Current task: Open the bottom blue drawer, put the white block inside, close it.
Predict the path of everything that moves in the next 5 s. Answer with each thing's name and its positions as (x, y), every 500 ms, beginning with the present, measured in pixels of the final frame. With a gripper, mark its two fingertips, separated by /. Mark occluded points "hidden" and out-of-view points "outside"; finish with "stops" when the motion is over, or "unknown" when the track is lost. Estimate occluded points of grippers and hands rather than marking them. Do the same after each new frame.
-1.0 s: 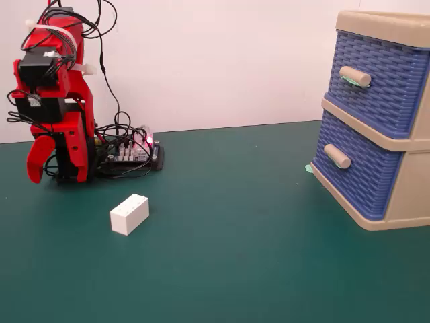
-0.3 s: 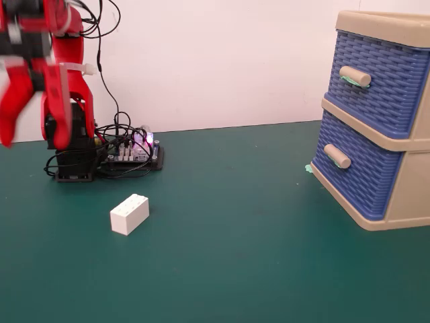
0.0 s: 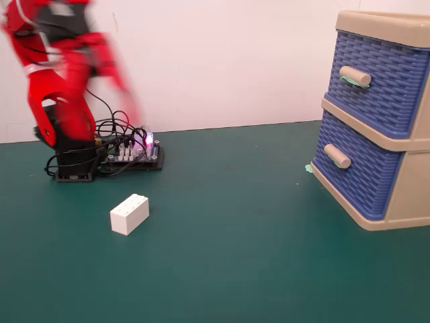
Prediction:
white block: (130, 214) (130, 214) (130, 214) (130, 214) (130, 214) (130, 214) (130, 214) (130, 214) (130, 214) (133, 188) (169, 150)
blue drawer with beige handle: (384, 160) (384, 160) (384, 160) (384, 160) (365, 161) (334, 163) (327, 164) stops
red robot gripper: (82, 136)/(138, 122) (224, 174)/(250, 143) (311, 186)/(321, 147) (340, 178)/(345, 147) (313, 170)/(317, 148) (257, 164)/(263, 149) (193, 131)/(218, 99) (133, 152)/(170, 154) (117, 199)/(157, 207) (117, 183)/(155, 185) (150, 147)/(184, 141)

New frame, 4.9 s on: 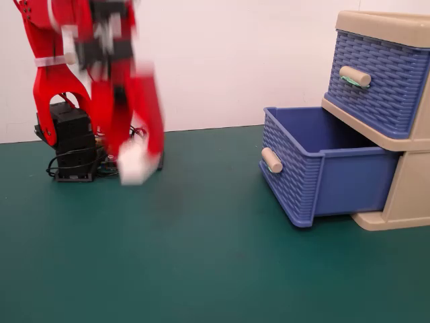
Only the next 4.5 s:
white block: (137, 162) (296, 103) hidden hidden hidden hidden hidden hidden hidden hidden
blue drawer with beige handle: (327, 164) (327, 164) (327, 164) (327, 164) (353, 162) (379, 160) (384, 160) stops
red robot gripper: (117, 157)/(155, 154) (282, 104)/(304, 88) (280, 120)/(314, 102) (210, 135)/(253, 125) (272, 169)/(307, 155) (295, 152)/(329, 132) (103, 143)/(160, 138) (46, 177)/(95, 177) (41, 183)/(86, 182) (38, 182)/(83, 180)

